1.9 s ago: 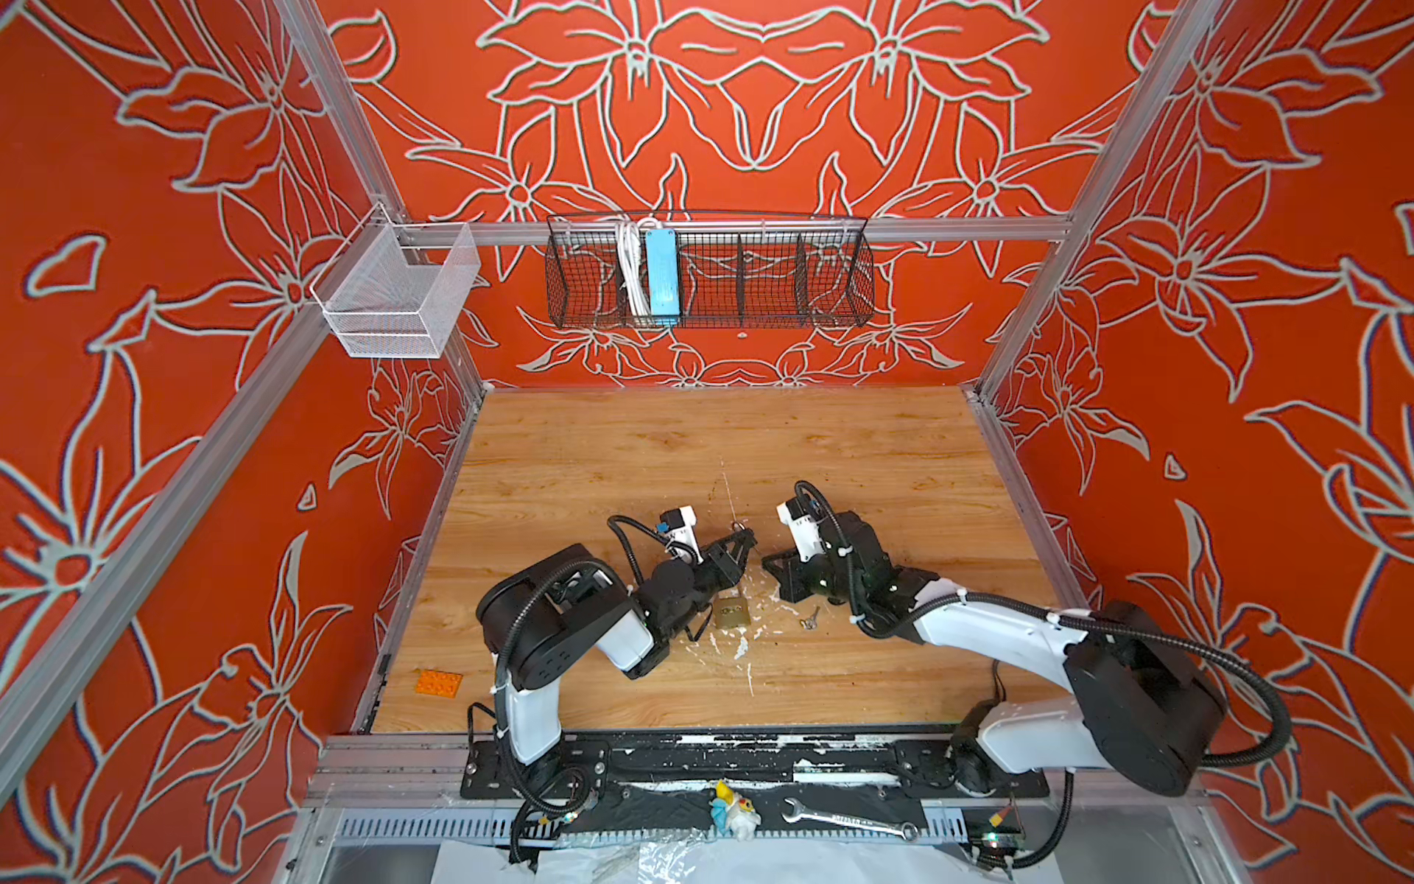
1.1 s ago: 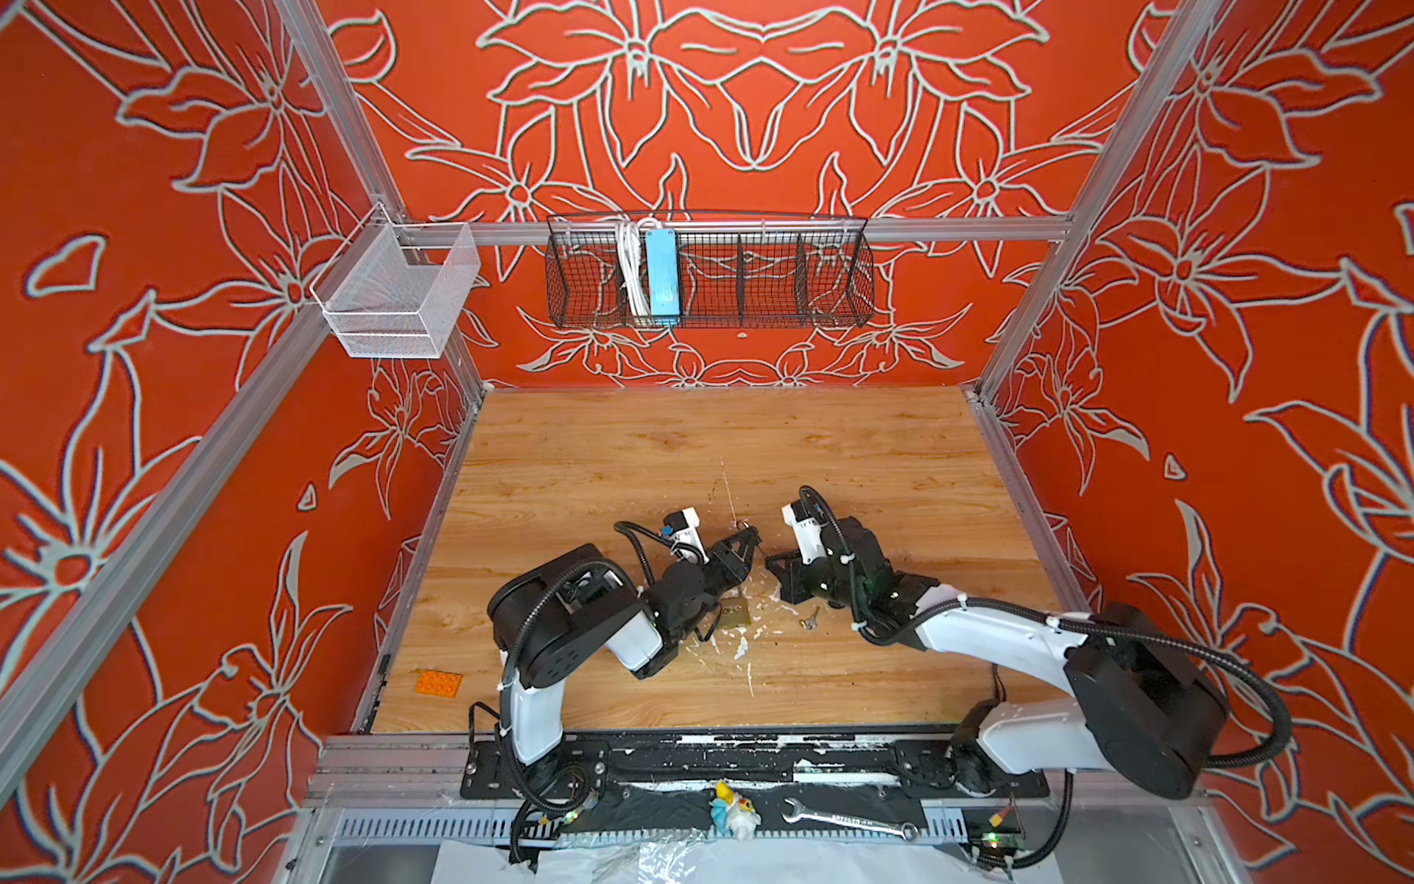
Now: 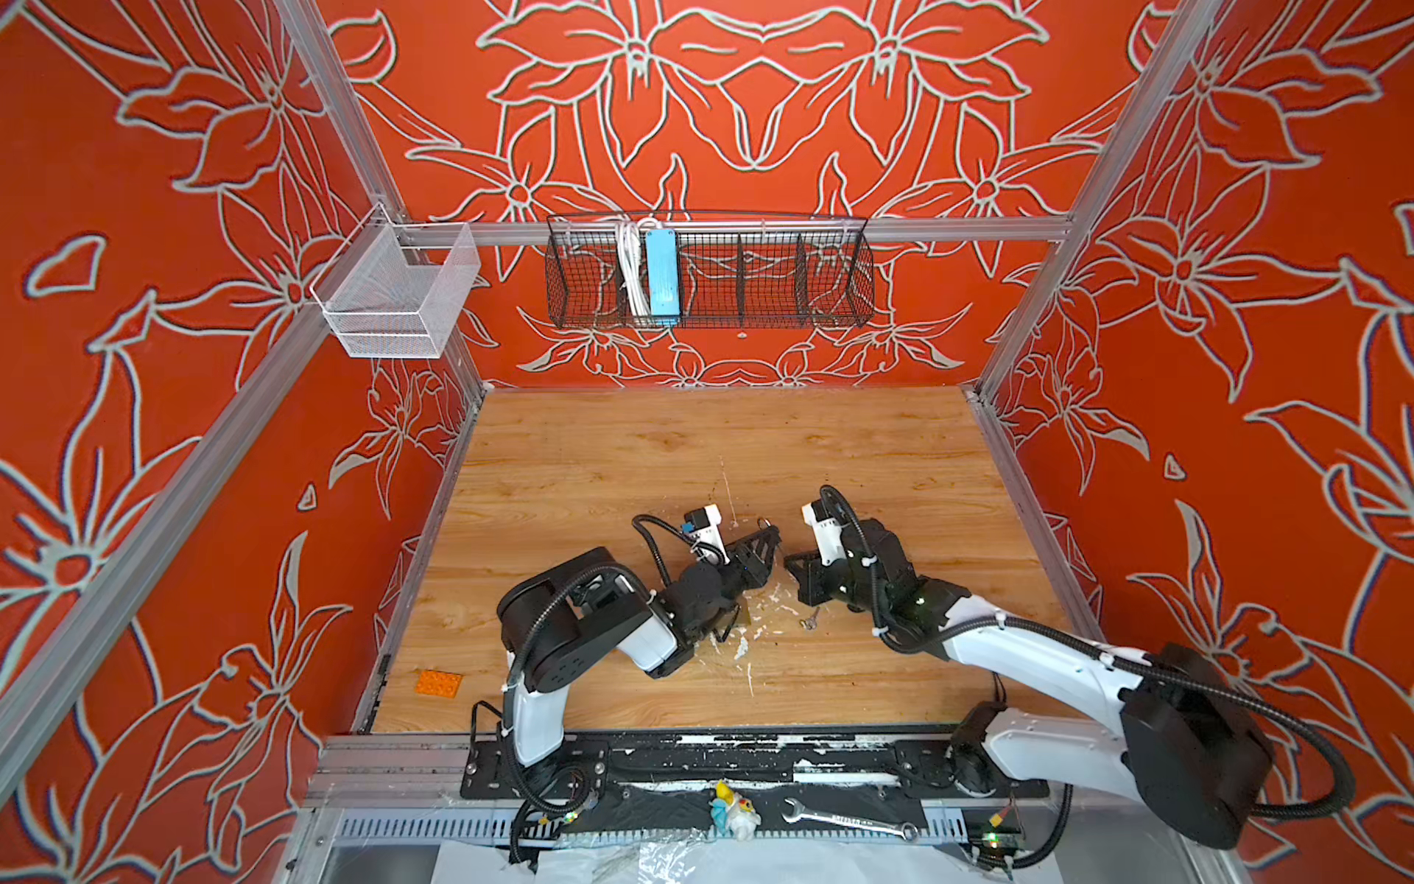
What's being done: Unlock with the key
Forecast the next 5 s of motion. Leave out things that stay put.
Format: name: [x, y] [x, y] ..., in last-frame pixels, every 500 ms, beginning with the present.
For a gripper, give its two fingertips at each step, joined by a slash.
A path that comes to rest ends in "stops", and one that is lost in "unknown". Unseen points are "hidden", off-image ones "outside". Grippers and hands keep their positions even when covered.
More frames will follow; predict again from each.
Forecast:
small black padlock: [767, 533] [768, 534] [768, 534] [773, 536] [773, 535] [756, 532] [731, 535] [747, 550] [755, 553] [758, 550] [773, 541]
robot's left gripper: [769, 535]/[777, 533] [765, 534]/[774, 532] [777, 533]/[786, 531] [772, 536]/[781, 535] [773, 537]/[782, 536] [757, 544]/[766, 543] [723, 526]/[735, 528] [753, 554]/[766, 563] [750, 551]/[763, 560] [749, 549]/[762, 558] [726, 526]/[770, 557]
robot's right gripper: [783, 561]/[784, 560] [777, 560]/[779, 559] [786, 559]/[787, 559] [776, 557]/[777, 557] [779, 558]/[780, 558] [765, 553]/[787, 542] [769, 536]/[790, 522] [765, 543]/[782, 530] [753, 547]/[764, 540] [754, 544]/[755, 543] [779, 525]/[780, 524]

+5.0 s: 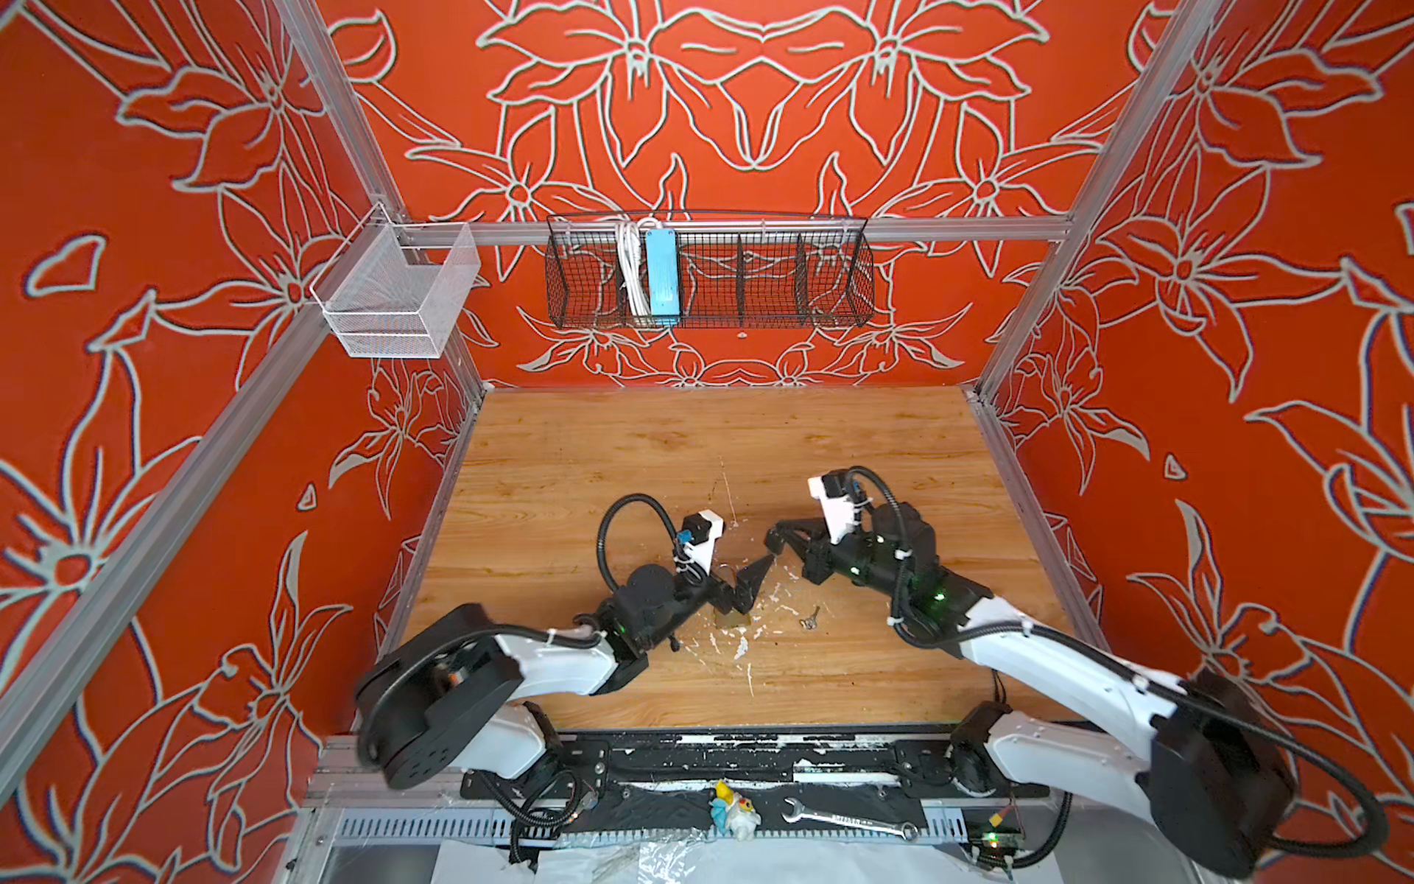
small black padlock: [773, 541] [780, 546] [764, 572] [757, 579] [756, 583] [756, 585] [744, 568] [729, 543] [714, 526] stops
robot's left gripper: [726, 526]/[770, 557] [737, 550]/[757, 595] [749, 572]/[757, 601] [747, 570]/[756, 598] [755, 582]/[760, 607] [759, 593]/[760, 600] [739, 558]/[743, 563] [719, 535]/[724, 538] stops
robot's right gripper: [779, 525]/[780, 524] [788, 534]/[789, 533] [773, 559]/[773, 556] [764, 570]/[764, 568] [761, 572]/[761, 570] [760, 576]/[760, 574] [782, 534]/[822, 508] [790, 533]/[837, 514] [774, 544]/[810, 519] [742, 565]/[765, 540] [727, 574]/[746, 554]

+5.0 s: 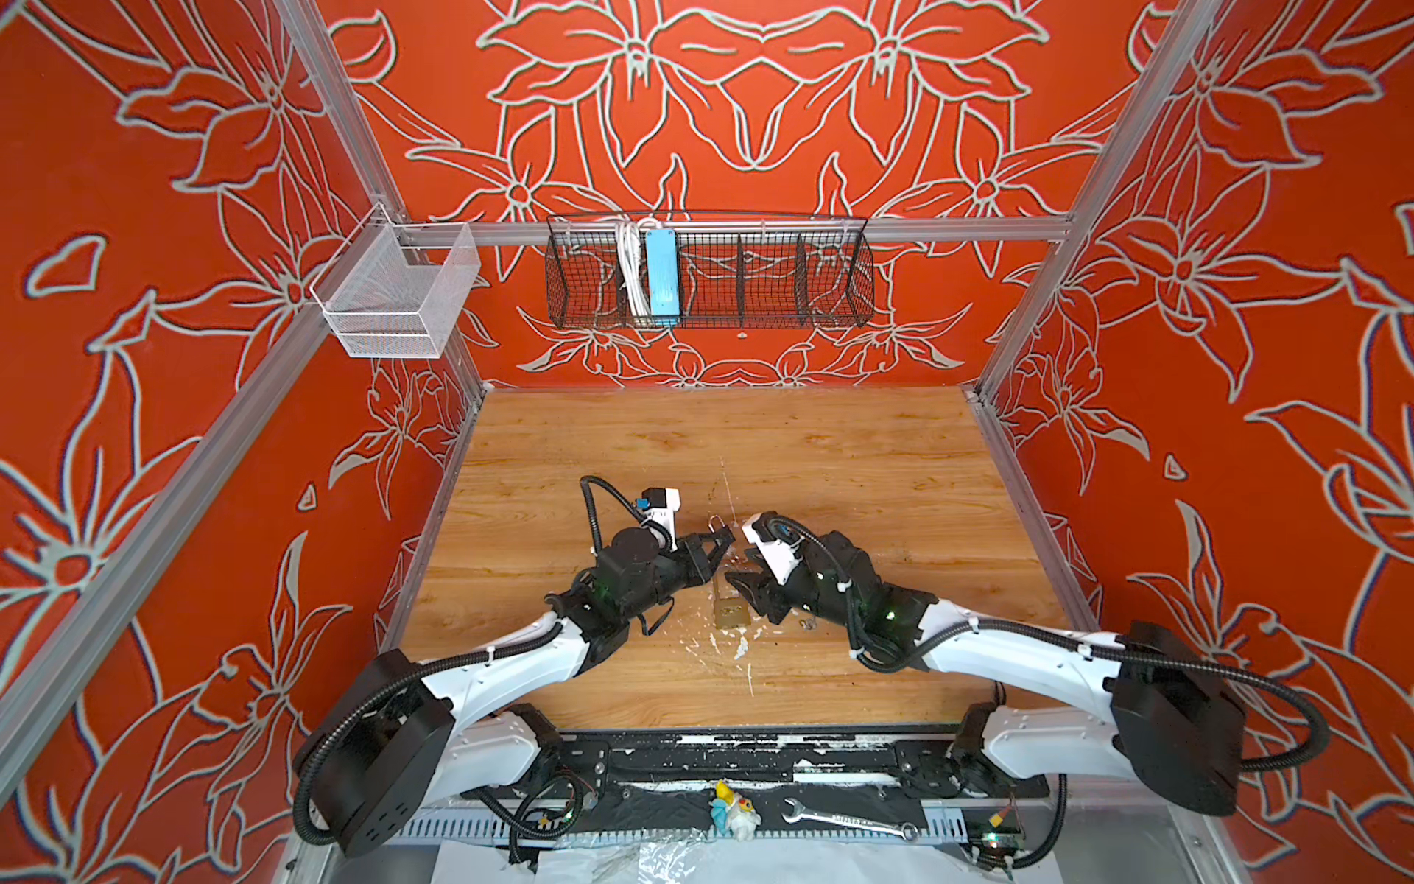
small black padlock: [720, 533] [722, 537] [726, 539] [726, 541] hidden hidden hidden [714, 535] [742, 561] [753, 570] [753, 569]
robot's left gripper: [725, 538]/[729, 537] [727, 541]/[731, 539] [731, 540]/[735, 538] [732, 546]/[737, 544] [728, 546]/[732, 544] [726, 545]/[730, 544] [725, 543]/[729, 541] [715, 533]/[720, 532] [750, 564]/[754, 569] stops
robot's right gripper: [727, 574]/[746, 554] [730, 569]/[746, 553] [731, 566]/[745, 554] [732, 564]/[740, 556] [724, 565]/[733, 556] [726, 562]/[730, 558] [727, 559]/[729, 558] [737, 560]/[770, 534] [753, 553]/[782, 523] [752, 554]/[768, 538] [756, 542]/[770, 533]

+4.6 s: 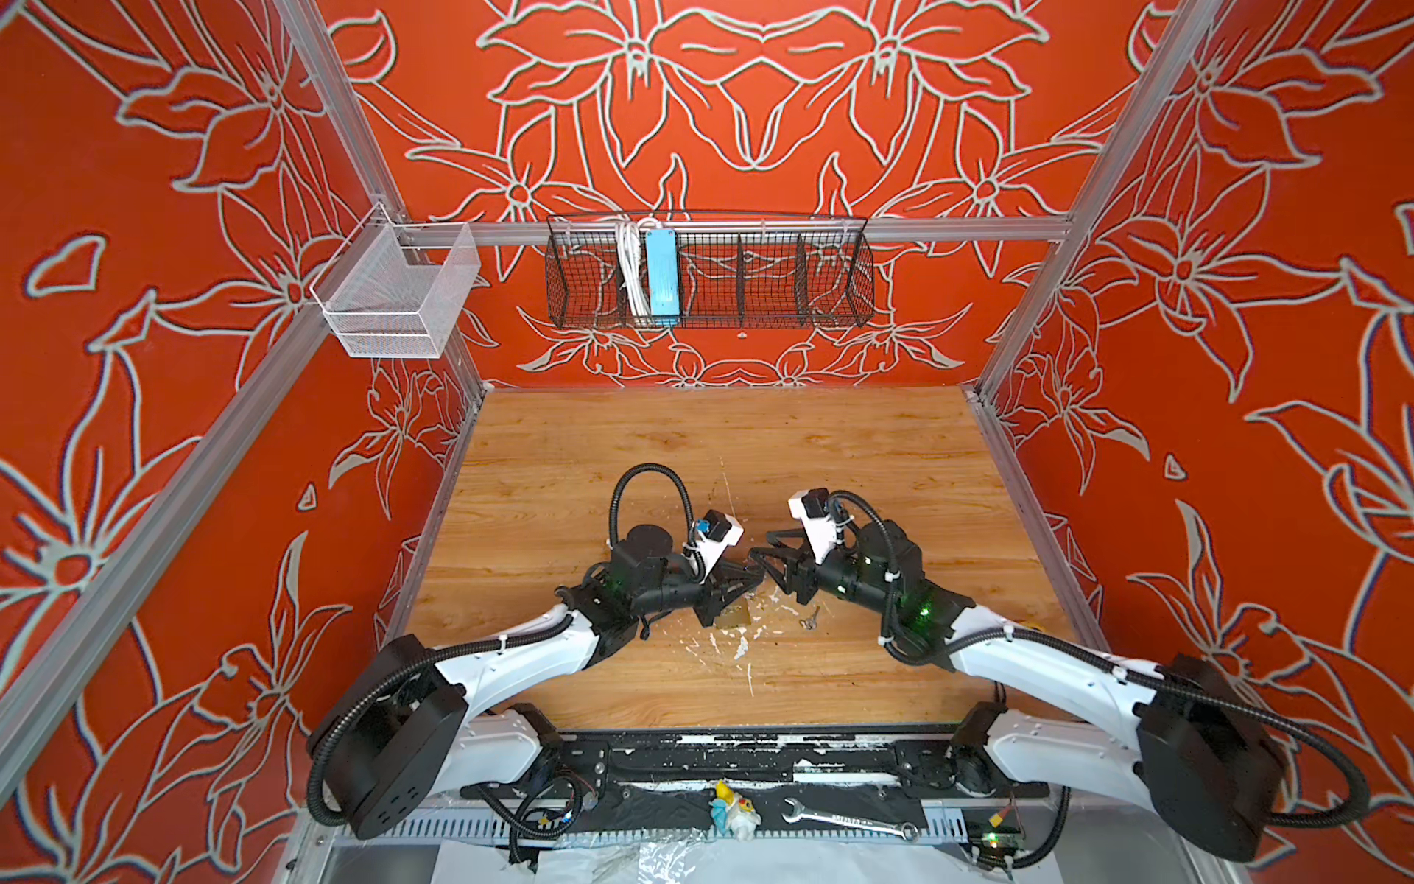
robot's right gripper: [752, 551]/[766, 537] [757, 541]/[773, 531] [757, 545]/[780, 529] [757, 545]/[780, 533] [789, 531]/[827, 516] [767, 551]/[791, 526] [758, 563]/[777, 538] [756, 567]/[772, 542] [754, 567]/[770, 543] [759, 560]/[774, 540] [773, 548]/[791, 534]

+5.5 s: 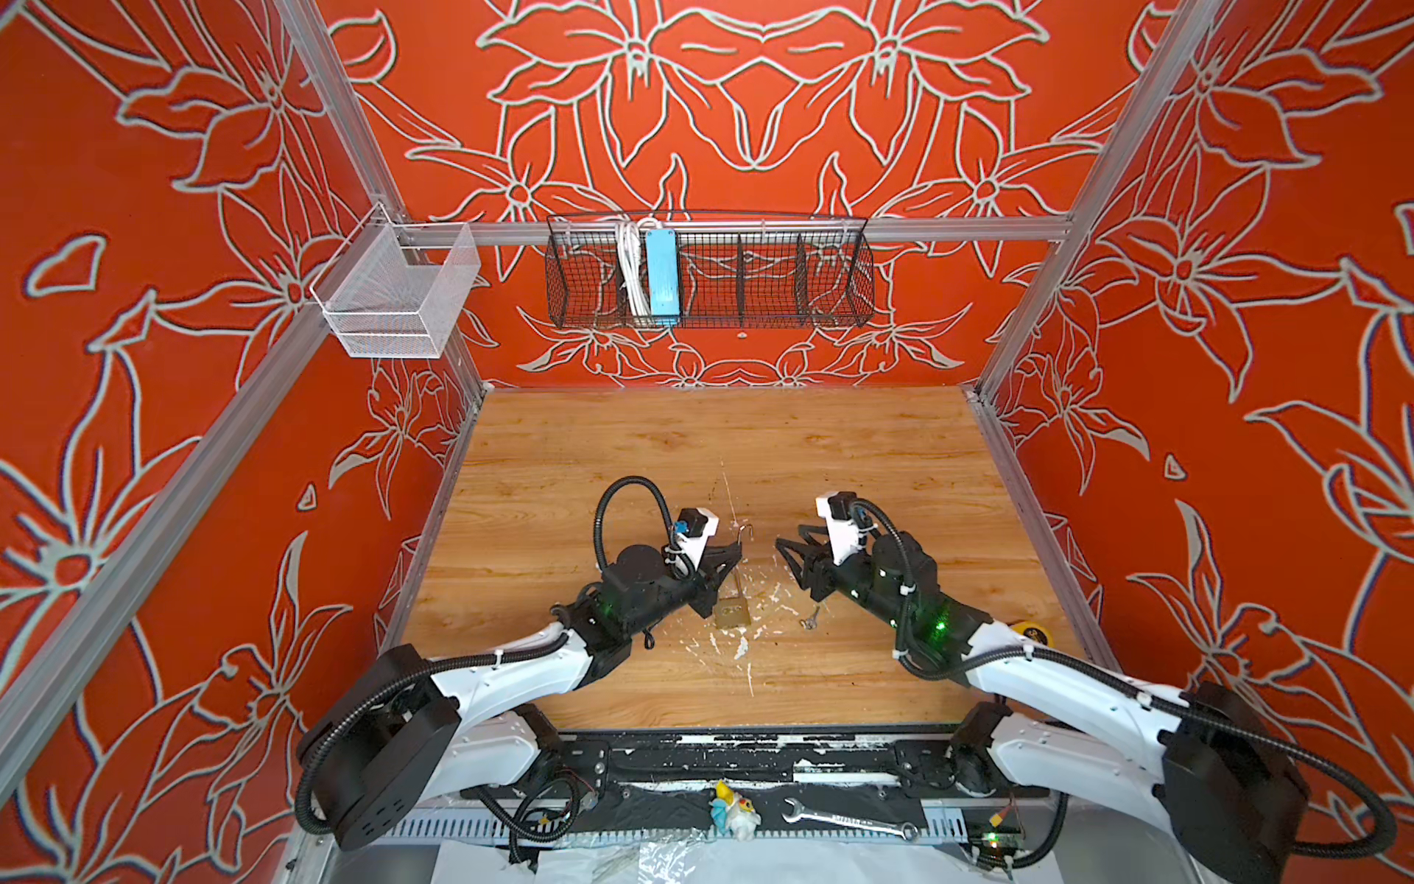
small black padlock: [736, 544] [750, 524] [757, 496] [764, 465] [763, 450] [753, 448] stops
robot's left gripper: [734, 551]/[739, 555] [743, 534]/[748, 538] [750, 502]/[755, 502] [772, 468]/[777, 467] [765, 446]/[769, 444] [753, 447]/[757, 445] [740, 446]/[754, 439] [725, 467]/[740, 461] [704, 507]/[728, 511] [705, 532]/[746, 560] [702, 531]/[743, 559]
robot's right gripper: [777, 542]/[797, 530] [803, 537]/[850, 521] [799, 541]/[844, 517] [792, 545]/[836, 520] [788, 550]/[831, 523] [787, 550]/[830, 524] [785, 552]/[827, 525] [786, 545]/[829, 520] [779, 533]/[826, 516] [795, 553]/[836, 540] [786, 598]/[808, 588]

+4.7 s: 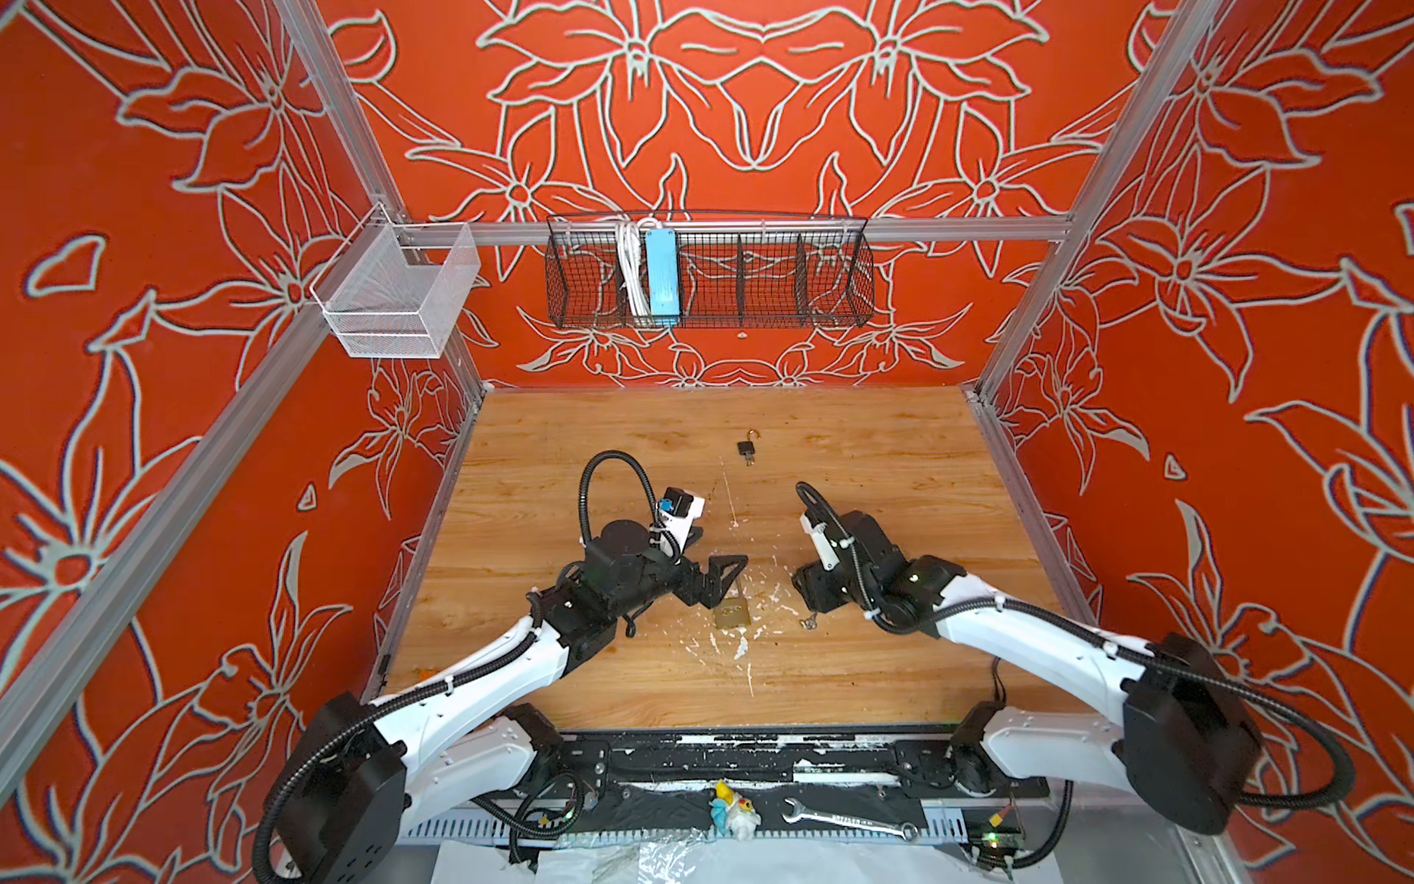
small silver key: [809, 619] hidden hidden hidden hidden hidden hidden hidden hidden [766, 545] [758, 550]
robot's left gripper: [704, 532]/[745, 560] [701, 531]/[742, 559] [699, 530]/[741, 557] [698, 528]/[740, 556] [693, 525]/[736, 553] [693, 532]/[735, 568] [701, 532]/[738, 567] [723, 543]/[751, 575] [731, 547]/[754, 576] [738, 561]/[757, 589] [739, 557]/[759, 585]
robot's right gripper: [795, 580]/[825, 568] [787, 614]/[808, 603] [800, 633]/[815, 624] [803, 626]/[811, 622] [802, 607]/[803, 606] [779, 533]/[780, 532] [790, 532]/[792, 531] [797, 533]/[798, 533] [792, 535]/[793, 534] [764, 553]/[765, 552] [758, 556]/[759, 555]

